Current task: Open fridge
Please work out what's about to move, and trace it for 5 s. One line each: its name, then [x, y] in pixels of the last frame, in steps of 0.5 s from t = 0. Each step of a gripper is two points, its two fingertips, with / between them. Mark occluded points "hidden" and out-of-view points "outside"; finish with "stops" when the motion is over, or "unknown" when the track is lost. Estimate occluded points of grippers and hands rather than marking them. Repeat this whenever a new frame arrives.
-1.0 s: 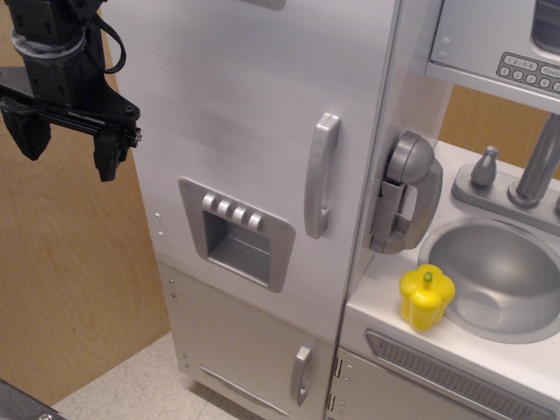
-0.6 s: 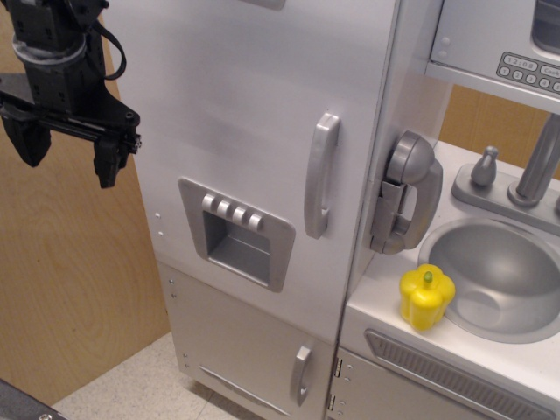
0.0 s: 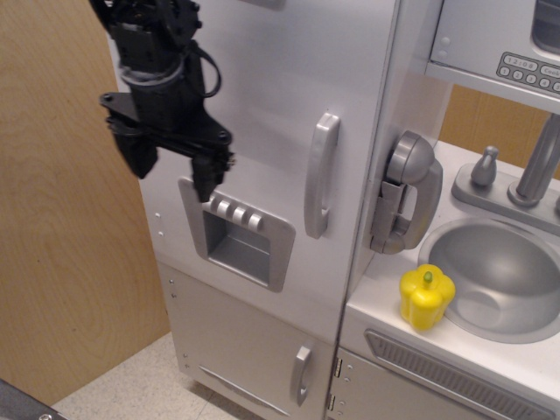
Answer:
silver upper fridge door: [251, 150] [251, 150] [251, 150] [244, 155] [237, 159] [222, 166] [202, 175] [185, 182] [185, 182] [185, 182] [149, 189]
black robot gripper: [141, 178]/[204, 201] [227, 182]/[293, 211] [268, 164]/[335, 190] [264, 179]/[314, 199] [261, 194]/[292, 209] [247, 229]/[281, 251] [225, 276]/[278, 315] [225, 305]/[292, 355] [308, 260]/[377, 297] [258, 258]/[316, 296] [204, 257]/[259, 294]

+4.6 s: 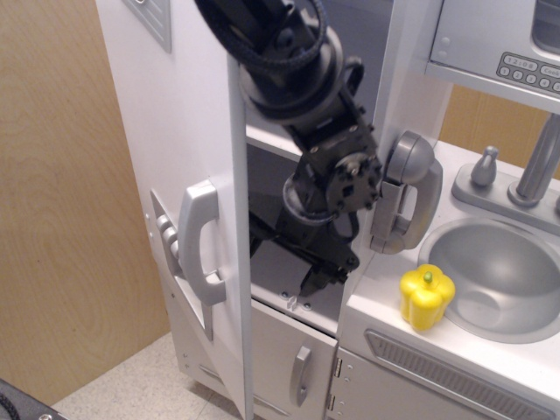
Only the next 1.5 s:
silver upper fridge door: [185, 182] [141, 190] [97, 199] [61, 206]
black robot gripper: [248, 258]/[304, 296] [193, 257]/[248, 293] [138, 255]/[192, 291] [94, 254]/[147, 289]

